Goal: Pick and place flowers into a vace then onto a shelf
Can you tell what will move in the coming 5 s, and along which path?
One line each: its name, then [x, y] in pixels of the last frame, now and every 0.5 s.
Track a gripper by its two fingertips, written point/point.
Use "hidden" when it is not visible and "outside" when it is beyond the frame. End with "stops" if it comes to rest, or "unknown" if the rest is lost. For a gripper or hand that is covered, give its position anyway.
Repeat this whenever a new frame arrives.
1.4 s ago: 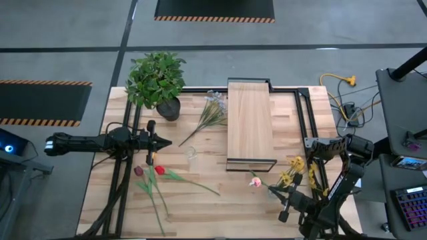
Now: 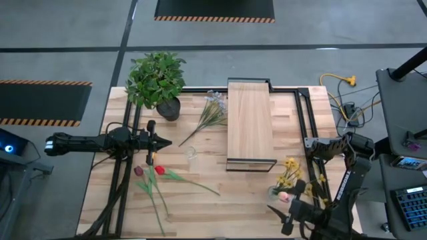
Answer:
robot's right gripper: [268, 204]/[273, 189] [272, 208]/[277, 191] [276, 209]/[280, 191] [273, 203]/[277, 185] [256, 221]/[255, 205] [237, 209]/[235, 194] [215, 193]/[210, 179] [220, 145]/[219, 132] [265, 138]/[264, 127] [275, 145]/[273, 134] [278, 146]/[276, 135]

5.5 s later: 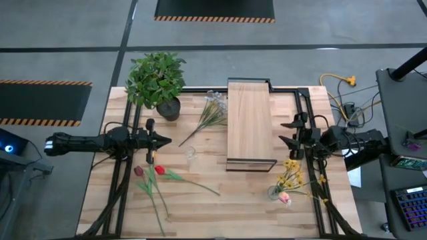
robot's left gripper: [172, 141]/[172, 142] [170, 128]/[170, 137] [183, 127]/[184, 136] [193, 123]/[198, 131] [202, 122]/[208, 129] [205, 122]/[210, 129] [203, 121]/[208, 127] [201, 120]/[207, 126] [201, 119]/[207, 125] [197, 121]/[203, 126] [199, 123]/[203, 128]

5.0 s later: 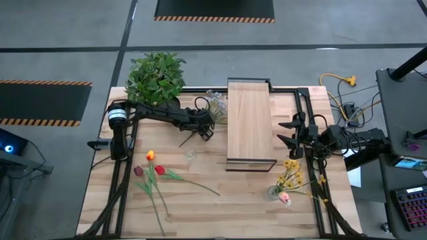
light blue flower bunch: [208, 116] [208, 118] [206, 115] [202, 112] [198, 108] [204, 109] [207, 110] [198, 119] [195, 126] [196, 132] [198, 133]
robot's left gripper: [199, 123]/[203, 128] [200, 126]/[201, 126] [200, 121]/[200, 121] [195, 118]/[195, 118] [186, 117]/[186, 117] [191, 122]/[191, 122] [198, 126]/[198, 126] [194, 133]/[194, 133] [193, 136]/[193, 136] [192, 139]/[192, 139] [193, 139]/[193, 141]

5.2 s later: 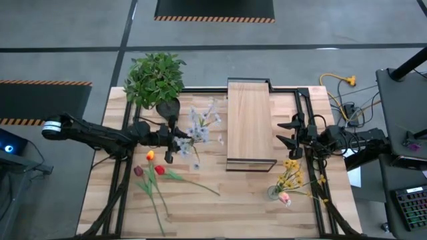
light blue flower bunch: [199, 133] [194, 138] [189, 143] stops
robot's left gripper: [194, 137]/[193, 142] [194, 136]/[193, 148] [186, 136]/[185, 148] [175, 138]/[177, 148] [156, 147]/[164, 151] [147, 166]/[159, 167] [136, 184]/[149, 186] [139, 188]/[151, 189] [144, 189]/[152, 190] [150, 191]/[150, 191] [141, 194]/[141, 194]
robot's right gripper: [276, 135]/[277, 125] [276, 135]/[277, 125] [276, 135]/[277, 126] [276, 135]/[276, 126] [276, 136]/[276, 126] [278, 134]/[279, 124] [283, 130]/[284, 120] stops

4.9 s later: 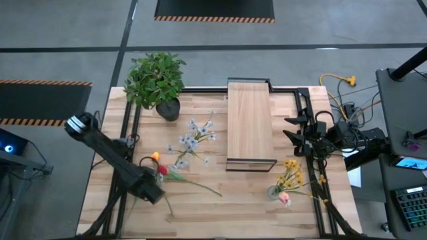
dark purple tulip: [141, 193] [141, 191] [154, 167] [159, 144] [155, 124] [164, 132] [169, 141] [178, 140] [182, 141] [181, 145] [177, 146]
robot's left gripper: [139, 195]/[139, 195] [147, 186]/[147, 186] [157, 166]/[157, 166] [162, 143]/[162, 143] [158, 124]/[158, 124] [166, 130]/[166, 130] [173, 143]/[173, 143] [181, 134]/[181, 134] [183, 138]/[183, 138] [184, 143]/[184, 144] [180, 135]/[183, 146]

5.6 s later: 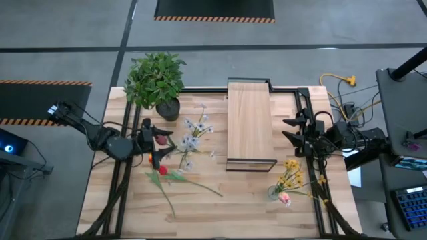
dark purple tulip: [173, 147] [171, 150] [170, 153] [172, 154] [172, 154] [172, 155] [177, 151] [179, 151] [176, 155] stops
robot's left gripper: [173, 133]/[177, 146] [175, 137]/[177, 151] [166, 134]/[168, 147] [153, 142]/[157, 149] [141, 149]/[149, 154] [138, 162]/[148, 167] [134, 171]/[145, 175] [143, 175]/[154, 177] [150, 171]/[160, 172] [149, 171]/[159, 172] [150, 172]/[152, 172]

